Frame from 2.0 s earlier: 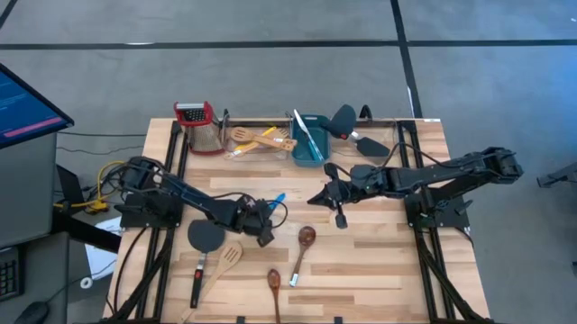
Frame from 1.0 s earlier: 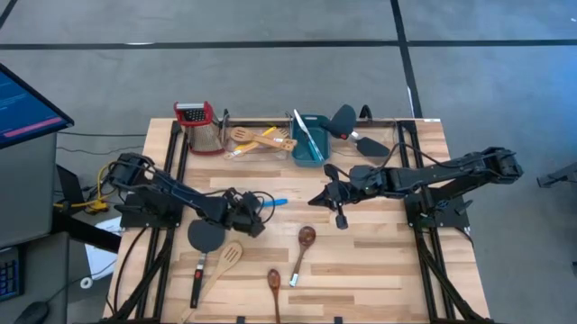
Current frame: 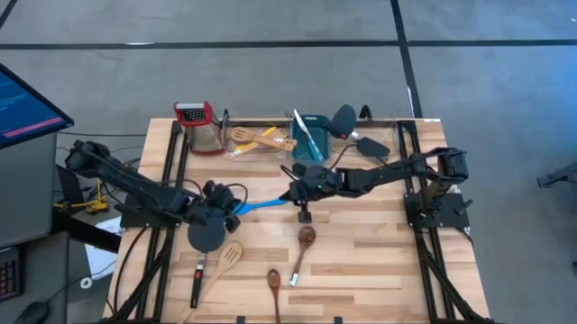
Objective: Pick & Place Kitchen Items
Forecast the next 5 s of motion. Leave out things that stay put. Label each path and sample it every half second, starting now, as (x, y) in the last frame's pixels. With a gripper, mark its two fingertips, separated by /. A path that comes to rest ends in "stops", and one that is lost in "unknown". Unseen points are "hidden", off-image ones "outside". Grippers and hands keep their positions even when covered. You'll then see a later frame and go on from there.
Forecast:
blue plastic spoon: (259, 205) (259, 205) (266, 205) (274, 205) (281, 205) stops
robot's left gripper: (241, 200)/(241, 200) (235, 211)/(235, 211) (235, 208)/(235, 208) (248, 205)/(248, 205) (255, 206)/(255, 206) stops
robot's right gripper: (279, 199)/(279, 199) (281, 197)/(281, 197) (282, 198)/(282, 198) (281, 198)/(281, 198) (282, 198)/(282, 198) (291, 199)/(291, 199) (297, 200)/(297, 200) (303, 202)/(303, 202) (303, 208)/(302, 198) (302, 212)/(301, 201) (300, 211)/(300, 204)

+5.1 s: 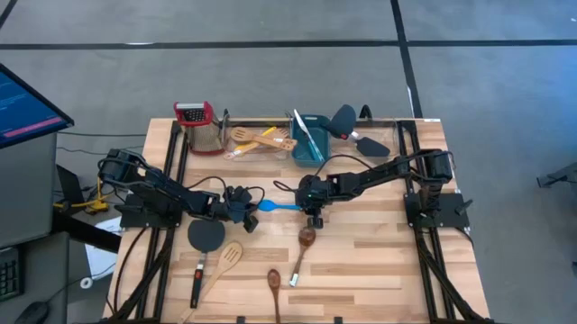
blue plastic spoon: (283, 206) (283, 206) (279, 191) (272, 167) (266, 144) (261, 132) (260, 123) (261, 125) (264, 130) stops
robot's left gripper: (257, 207)/(257, 207) (257, 207)/(257, 207) (261, 201)/(261, 201) (254, 195)/(254, 195) (253, 195)/(253, 195) (253, 194)/(253, 195) (253, 194)/(253, 194) (253, 194)/(253, 195) (253, 195)/(253, 195) (253, 195)/(253, 195) (252, 200)/(252, 200)
robot's right gripper: (300, 209)/(300, 206) (300, 208)/(300, 205) (301, 207)/(301, 204) (300, 180)/(300, 177) (284, 150)/(285, 147) (275, 138)/(276, 135) (278, 129)/(279, 126) (277, 131)/(278, 129) (276, 135)/(279, 125) (275, 134)/(277, 127) (286, 152)/(286, 152)

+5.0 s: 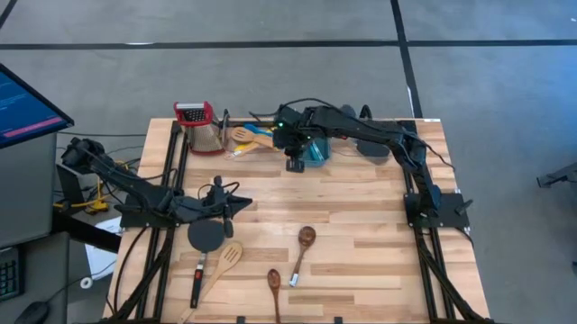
robot's left gripper: (252, 200)/(252, 200) (251, 205)/(251, 205) (251, 202)/(251, 202) (251, 202)/(251, 202) (251, 202)/(251, 202) (251, 200)/(251, 200) (257, 225)/(257, 225) (276, 267)/(276, 267) (272, 277)/(272, 277) (272, 277)/(272, 277) (276, 285)/(276, 285)
robot's right gripper: (286, 152)/(286, 152) (287, 162)/(287, 162) (278, 168)/(278, 168) (325, 192)/(325, 192) (330, 194)/(330, 194) (323, 216)/(323, 216) (312, 228)/(312, 228) (312, 223)/(312, 223) stops

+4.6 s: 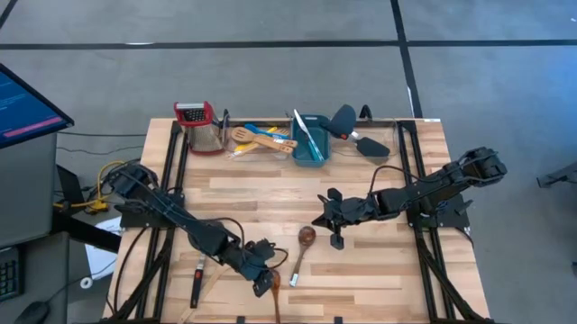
narrow dark wooden spoon: (276, 298) (277, 297) (279, 282) (280, 254) (270, 229) (270, 229) (270, 229) (271, 229) (271, 229) (271, 231) (277, 219)
robot's left gripper: (273, 277)/(273, 277) (275, 281)/(275, 281) (277, 261)/(277, 261) (279, 228)/(279, 228) (268, 201)/(268, 201) (264, 227)/(264, 227) (266, 243)/(266, 243) (265, 244)/(265, 244) (269, 246)/(269, 246) (269, 247)/(269, 247) (267, 251)/(267, 251)
robot's right gripper: (312, 223)/(312, 223) (312, 224)/(312, 224) (312, 224)/(312, 224) (313, 224)/(313, 224) (312, 228)/(312, 228) (309, 225)/(309, 225) (286, 221)/(286, 221) (276, 210)/(276, 210) (276, 210)/(276, 210) (271, 210)/(271, 210) (279, 201)/(279, 201)

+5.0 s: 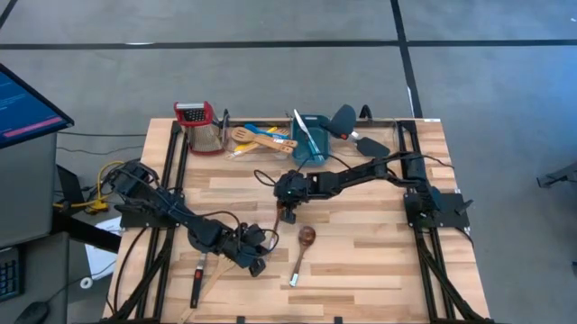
robot's left gripper: (267, 251)/(267, 251) (266, 254)/(266, 254) (252, 243)/(252, 243) (256, 227)/(256, 227) (253, 232)/(253, 232) (255, 223)/(255, 223) (263, 230)/(263, 230) (257, 226)/(257, 226) (259, 224)/(259, 224) (258, 224)/(260, 226) (256, 218)/(264, 227)
robot's right gripper: (279, 201)/(279, 201) (283, 196)/(283, 196) (289, 192)/(289, 192) (282, 194)/(282, 194) stops

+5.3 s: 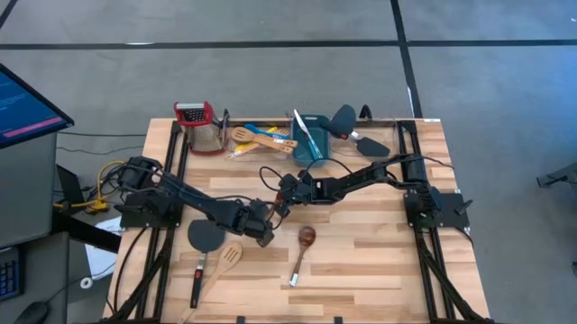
narrow dark wooden spoon: (271, 211) (271, 210) (271, 211) (272, 210) (272, 198) (267, 165) (263, 128) (259, 130) (256, 126) (258, 129) (260, 131)
robot's left gripper: (257, 218)/(264, 226) (259, 220)/(261, 222) (260, 222)/(260, 222) (260, 221)/(260, 221) (260, 212)/(260, 212) (254, 177)/(254, 178) (245, 138)/(246, 138) (244, 141)/(245, 141) (245, 138)/(246, 138) (248, 143)/(248, 143) (247, 140)/(250, 144)
robot's right gripper: (281, 193)/(281, 193) (281, 193)/(281, 193) (281, 193)/(281, 193) (283, 189)/(283, 189) (317, 197)/(317, 197) (323, 201)/(323, 201) stops

